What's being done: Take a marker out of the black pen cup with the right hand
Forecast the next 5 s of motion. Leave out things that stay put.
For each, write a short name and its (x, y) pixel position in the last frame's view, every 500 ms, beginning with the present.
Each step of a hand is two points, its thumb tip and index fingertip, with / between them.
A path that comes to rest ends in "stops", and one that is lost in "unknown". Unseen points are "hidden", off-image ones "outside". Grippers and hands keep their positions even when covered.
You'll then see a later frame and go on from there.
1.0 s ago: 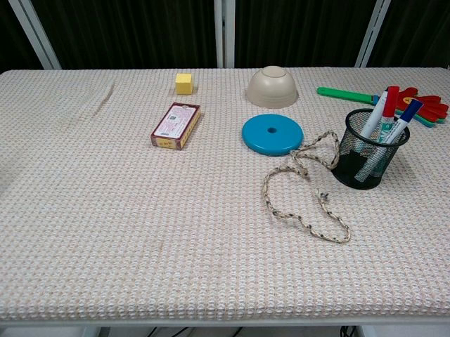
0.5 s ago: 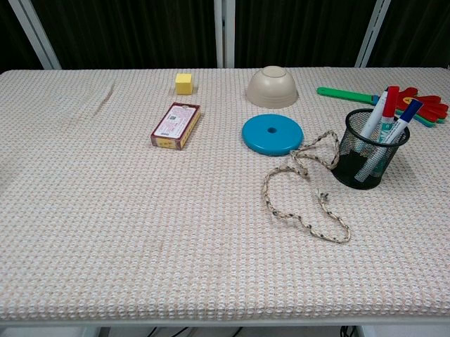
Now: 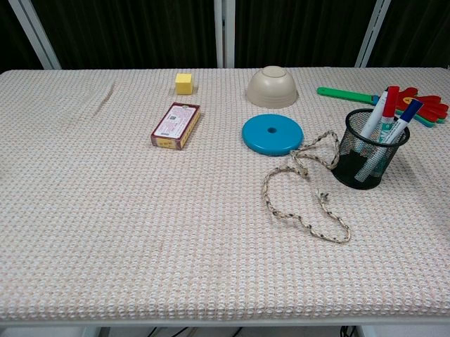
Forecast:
blue-capped white marker: (388, 140) (388, 140) (388, 140) (388, 140) (387, 139) (386, 136) (395, 117) (420, 85) (445, 86) (449, 120) (448, 151)
right robot hand: outside (449, 102)/(446, 82) (429, 112)/(417, 96) (418, 113)/(406, 99) (417, 114)/(407, 104) (418, 112)/(410, 104) (426, 91)/(418, 83) (437, 66)/(430, 56) outside outside outside

